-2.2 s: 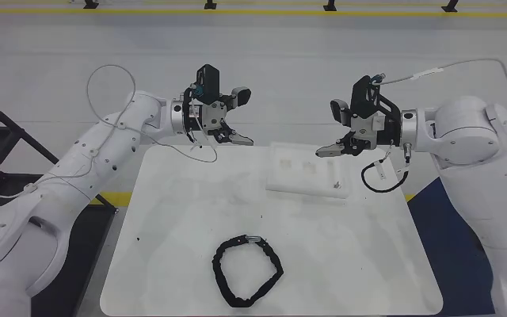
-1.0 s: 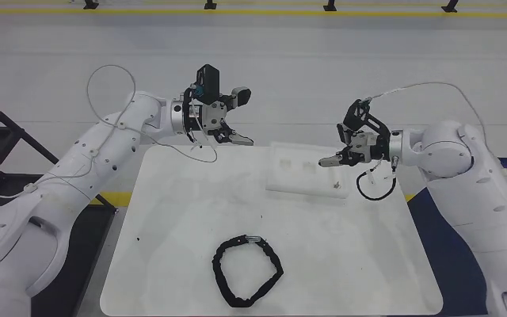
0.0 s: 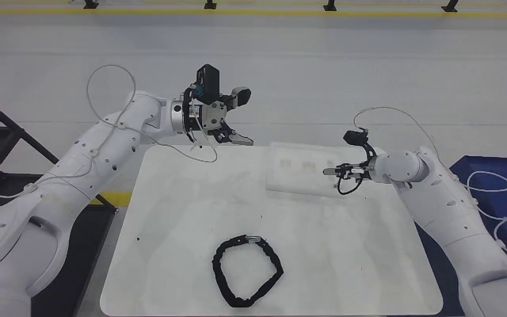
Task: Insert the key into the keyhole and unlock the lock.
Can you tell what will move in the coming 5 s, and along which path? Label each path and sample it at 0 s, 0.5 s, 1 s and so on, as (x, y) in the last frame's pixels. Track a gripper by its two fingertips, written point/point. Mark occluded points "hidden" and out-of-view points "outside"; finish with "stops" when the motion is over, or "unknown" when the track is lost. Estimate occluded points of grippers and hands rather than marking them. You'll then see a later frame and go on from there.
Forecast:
small metal key: (337, 185) (337, 185) (337, 185) (337, 185) (337, 185) (336, 184) (333, 180) (325, 175) (322, 176) (318, 177) (316, 178)
robot's left gripper: (249, 92)/(252, 145) (249, 92)/(252, 145) (249, 92)/(252, 145) (249, 92)/(252, 145) (249, 92)/(252, 145) (249, 92)/(252, 145) (249, 92)/(252, 145) (249, 92)/(252, 145) (249, 92)/(252, 145) (250, 92)/(253, 145) (247, 147)/(245, 195)
robot's right gripper: (322, 172)/(353, 174) (320, 172)/(352, 175) (317, 177)/(351, 178) (315, 182)/(348, 183) (325, 185)/(340, 186) (330, 185)/(337, 186) (335, 179)/(336, 179) (321, 174)/(322, 174) (317, 176)/(317, 176) stops

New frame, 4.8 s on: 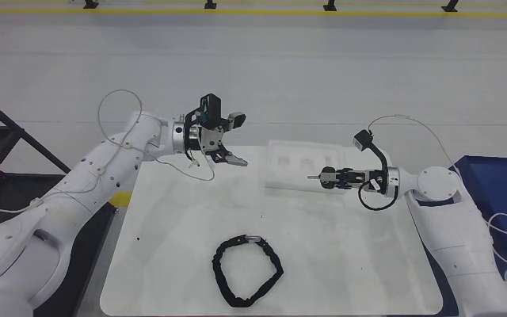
small metal key: (316, 178) (316, 178) (316, 178) (316, 178) (316, 178) (316, 178) (316, 179) (316, 180) (317, 186) (317, 193) (316, 197)
black chain lock: (247, 270) (247, 270) (247, 270) (247, 270) (247, 270) (248, 270) (254, 256) (264, 235) (278, 210) (285, 205) (289, 207)
robot's left gripper: (244, 117)/(246, 167) (249, 178)/(244, 223) (253, 198)/(245, 242) (254, 198)/(248, 243) (250, 211)/(246, 256) (256, 222)/(252, 254) (258, 236)/(257, 238) (269, 208)/(269, 209) (288, 187)/(288, 189) (301, 185)/(301, 187) (301, 185)/(301, 187)
robot's right gripper: (318, 177)/(318, 177) (318, 177)/(318, 177) (318, 177)/(318, 177) (318, 177)/(318, 177) (318, 177)/(318, 177) (318, 177)/(318, 177) (318, 177)/(318, 177) (313, 181)/(313, 181) (318, 185)/(318, 185) (319, 193)/(319, 192) (317, 194)/(318, 194)

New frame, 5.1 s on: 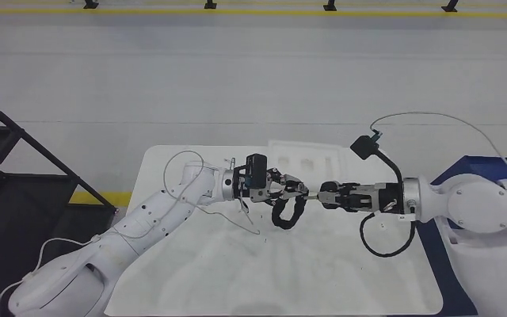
small metal key: (316, 197) (315, 193) (312, 189) (312, 189) (312, 188) (310, 187) (308, 187) (306, 186) (306, 186) (305, 187) (293, 240)
robot's right gripper: (316, 196)/(317, 196) (316, 192)/(317, 191) (311, 188)/(312, 187) (311, 186)/(312, 185) (312, 185)/(313, 184) (310, 186)/(310, 185) (307, 187)/(308, 186) (304, 186)/(305, 186) stops

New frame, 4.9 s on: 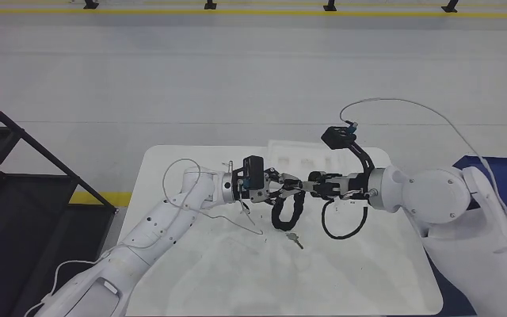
small metal key: (295, 240) (286, 239) (285, 237) (285, 237) (285, 237) (285, 237) (285, 237) (283, 237) (284, 224) (303, 198) (322, 173)
black chain lock: (288, 205) (280, 201) (255, 192) (232, 192) (227, 195) stops
robot's left gripper: (301, 184)/(301, 186) (292, 177)/(292, 179) (262, 168)/(263, 169) (233, 166)/(234, 167) (230, 169)/(230, 171) stops
robot's right gripper: (299, 186)/(306, 184) (313, 182)/(313, 182) (307, 209)/(308, 209) (288, 225)/(288, 225) (278, 232)/(278, 232) (280, 232)/(281, 232) (276, 247)/(286, 231) (279, 242)/(280, 241) (279, 224)/(279, 223) (300, 190)/(301, 190) (323, 169)/(323, 169)

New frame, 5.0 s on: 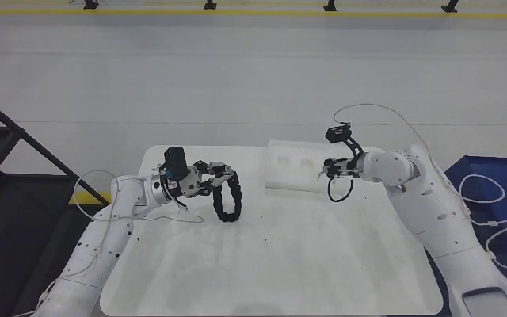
small metal key: (321, 174) (329, 174) (332, 175) (334, 177) stops
robot's right gripper: (322, 169)/(322, 169) (332, 170)/(332, 170) (335, 170)/(335, 170) (338, 172)/(338, 172) (338, 173)/(338, 173) (334, 178)/(335, 178) (321, 183)/(344, 170) (320, 193)/(343, 173) (318, 198)/(335, 169) (328, 195)/(340, 167) (326, 185)/(334, 172)

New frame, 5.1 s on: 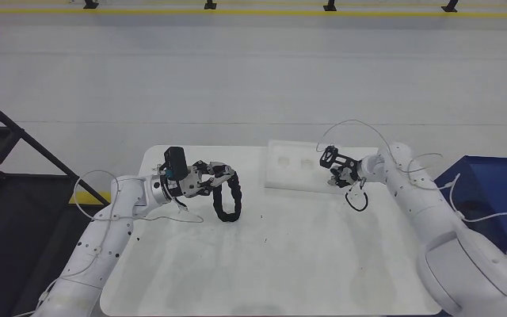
small metal key: (334, 179) (333, 178) (332, 173) (332, 171) (331, 175) (320, 176) (309, 177) (308, 174) (308, 180) (304, 192) (303, 194)
black chain lock: (227, 195) (227, 195) (227, 195) (227, 195) (227, 195) (227, 195) (227, 195) (231, 193) (247, 194) (270, 201) (276, 203)
robot's left gripper: (230, 169)/(230, 171) (230, 169)/(230, 171) (230, 169)/(230, 171) (230, 169)/(230, 171) (230, 169)/(230, 171) (230, 169)/(230, 171) (230, 169)/(230, 171) (230, 169)/(230, 171) (264, 175)/(264, 177) (279, 180)/(279, 182) (281, 180)/(281, 182)
robot's right gripper: (328, 185)/(333, 175) (330, 180)/(331, 180) (330, 172)/(331, 171) (330, 167)/(331, 167) (329, 176)/(329, 175) (318, 173)/(318, 172) (311, 176)/(311, 175) (310, 174)/(310, 173) (315, 178)/(315, 178) (309, 190)/(310, 190) (306, 192)/(306, 191)

